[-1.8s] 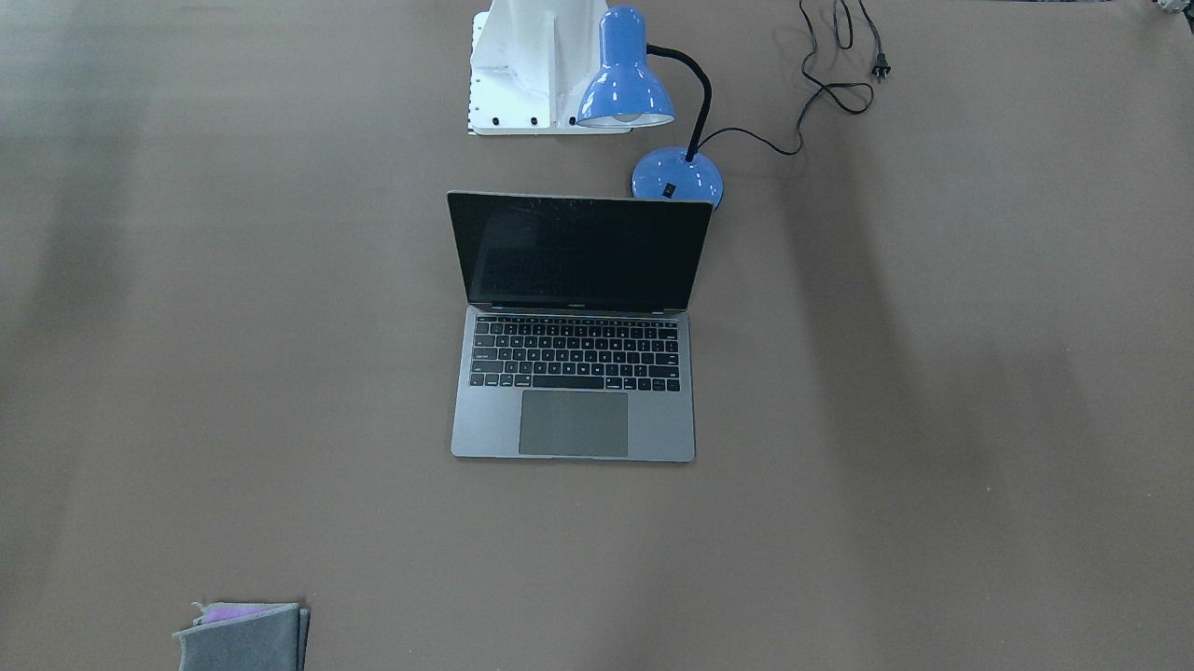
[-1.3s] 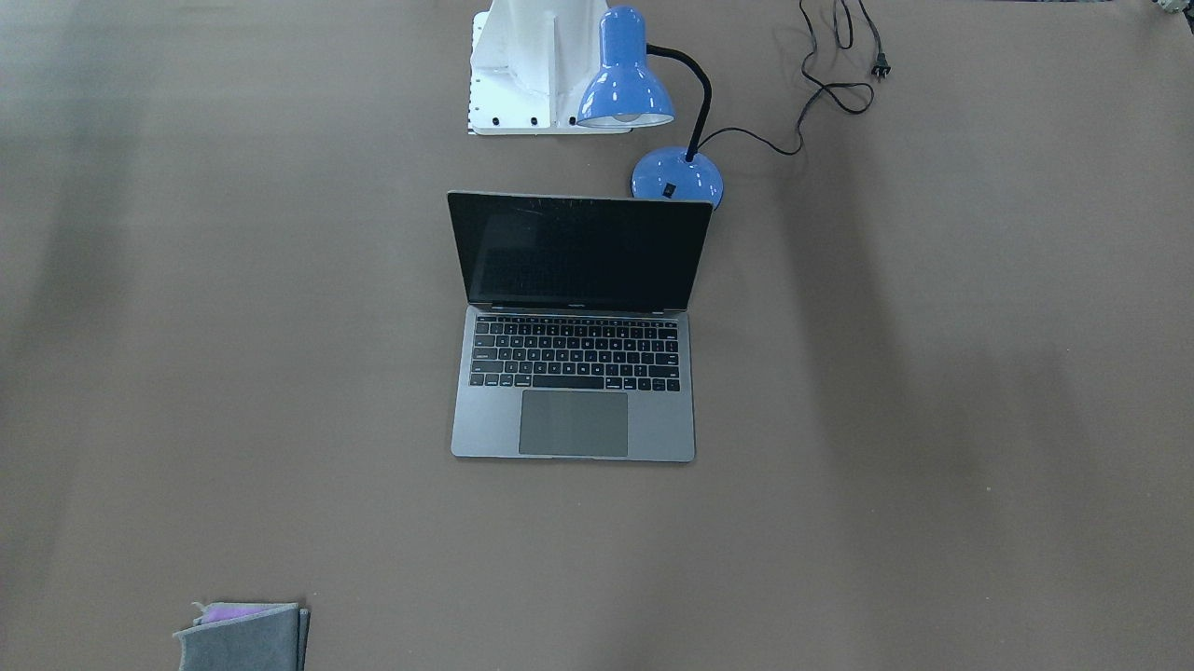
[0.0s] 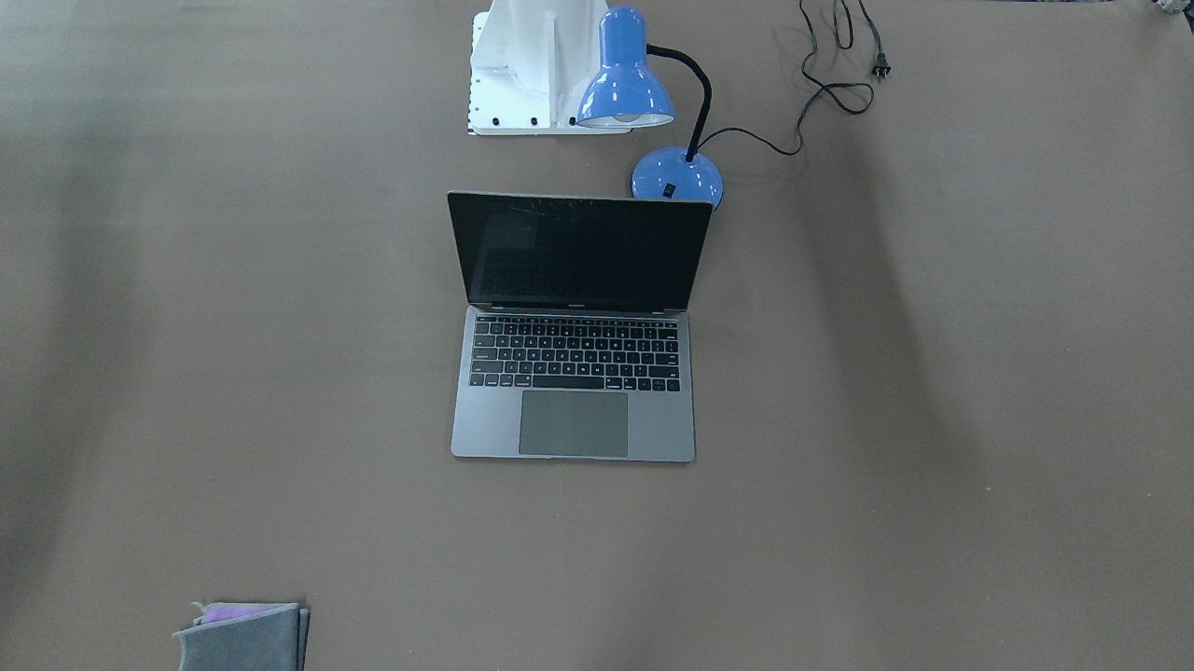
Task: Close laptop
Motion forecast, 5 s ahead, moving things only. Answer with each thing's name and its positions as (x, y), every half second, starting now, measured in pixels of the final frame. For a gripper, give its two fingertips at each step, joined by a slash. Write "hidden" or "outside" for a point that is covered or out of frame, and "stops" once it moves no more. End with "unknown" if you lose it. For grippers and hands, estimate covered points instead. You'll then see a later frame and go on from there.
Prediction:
robot's left gripper: outside outside (1166, 279)/(1097, 240) (952, 286)/(903, 243) (809, 254)/(796, 241) (742, 233)/(742, 233) (710, 228)/(710, 228) (701, 224)/(701, 224) (687, 211)/(687, 211) stops
robot's right gripper: outside outside (159, 223)/(94, 249) (343, 215)/(298, 235) (393, 188)/(393, 189) (432, 172)/(432, 172) (480, 171)/(480, 171) (477, 190)/(477, 190) (476, 205)/(476, 205) (466, 215)/(466, 215) (464, 239)/(464, 239)

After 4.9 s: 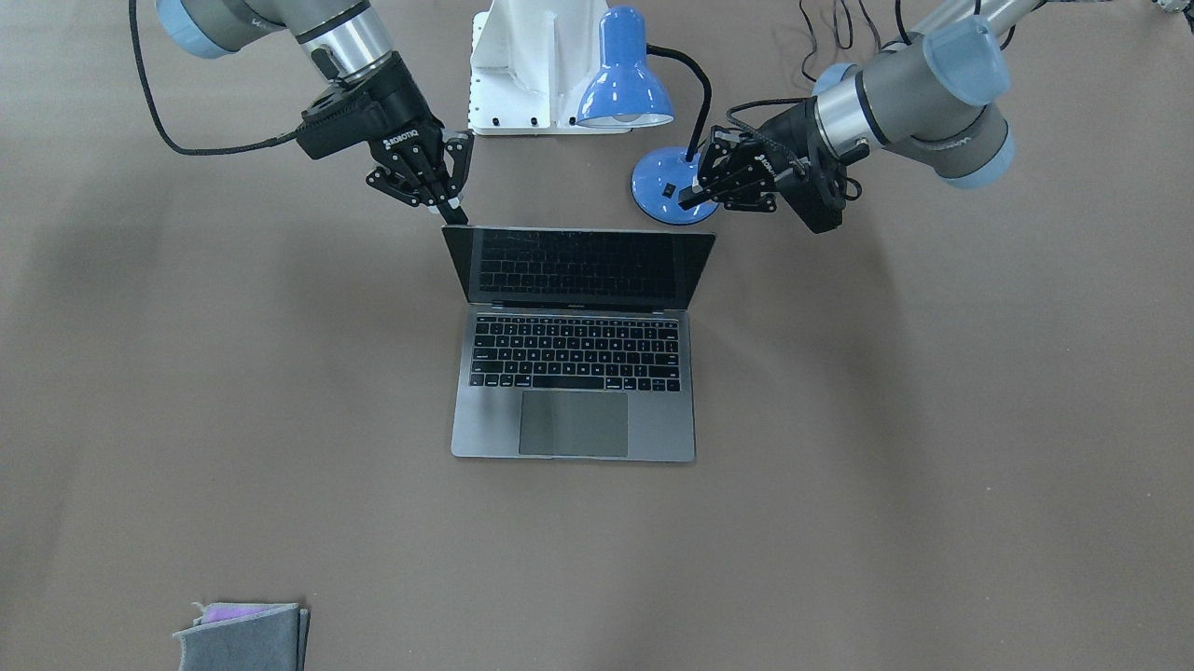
silver laptop: (576, 343) (575, 364) (575, 376) stops
robot's left gripper: (680, 206)/(680, 206) (692, 229)/(692, 229) (691, 288)/(691, 288) (692, 347)/(692, 347) (696, 384)/(696, 384) (690, 422)/(690, 422) (680, 435)/(680, 435) (666, 410)/(665, 410) (760, 355)/(730, 347) (1019, 309)/(942, 285) outside
robot's right gripper: (462, 230)/(462, 230) (463, 268)/(463, 268) (470, 297)/(470, 297) (464, 314)/(464, 314) (478, 366)/(478, 366) (477, 419)/(477, 419) (468, 440)/(468, 440) (473, 430)/(473, 430) (399, 375)/(388, 374) (232, 294)/(162, 298) outside

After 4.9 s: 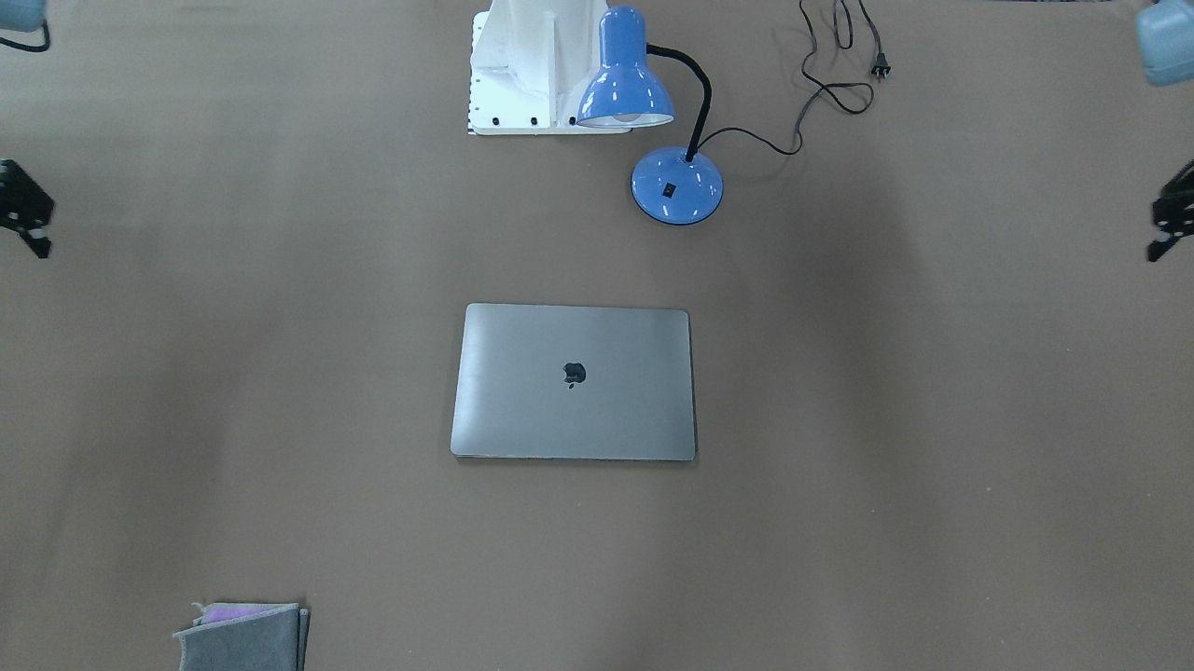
robot's left gripper: outside/(1147, 255) outside outside outside outside outside outside stops
robot's right gripper: (48, 256)/outside outside outside outside outside outside outside outside outside stops

